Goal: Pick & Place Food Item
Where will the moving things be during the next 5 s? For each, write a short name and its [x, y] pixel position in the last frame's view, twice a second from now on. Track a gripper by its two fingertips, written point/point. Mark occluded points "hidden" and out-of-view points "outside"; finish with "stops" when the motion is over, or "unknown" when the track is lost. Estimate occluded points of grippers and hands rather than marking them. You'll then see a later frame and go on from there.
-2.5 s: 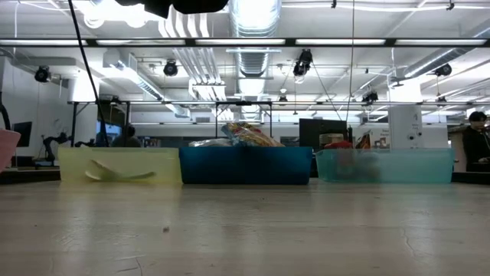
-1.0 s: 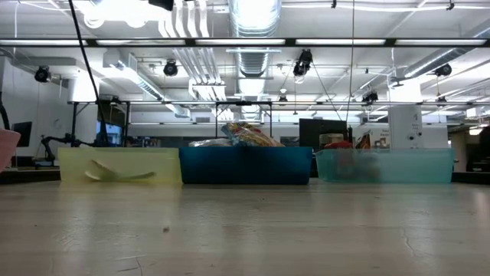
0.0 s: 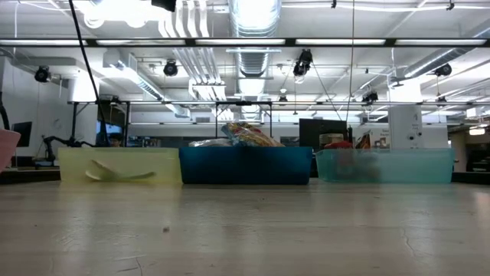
red-topped food can: hidden hidden hidden hidden hidden [375, 51] [382, 88] [388, 125] [393, 156] [392, 161] [392, 163]
robot's left gripper: outside outside outside outside [180, 22]/outside [168, 3]/outside [154, 11]/outside [145, 16]/outside [143, 18]/outside [139, 24]/outside [136, 36]/outside
robot's right gripper: outside outside outside outside outside [368, 37]/[382, 42] [397, 91]/[414, 91] [392, 129]/[411, 128] [380, 147]/[396, 143] [380, 153]/[408, 147] [369, 107]/[395, 111]

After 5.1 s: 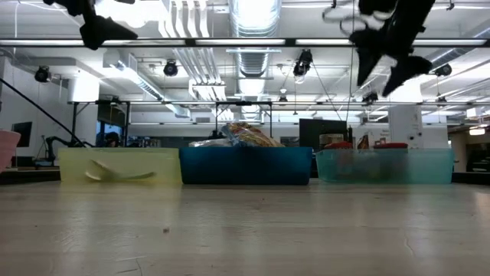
robot's left gripper: [137, 38]/[134, 4] [132, 48]/[132, 18] [129, 37]/[123, 4] [112, 42]/[98, 8] [112, 84]/[97, 54] [121, 103]/[103, 79] stops
robot's right gripper: [361, 91]/[386, 100] [352, 41]/[367, 64] outside/[354, 17] outside outside/[404, 11] outside outside/[410, 21] stops

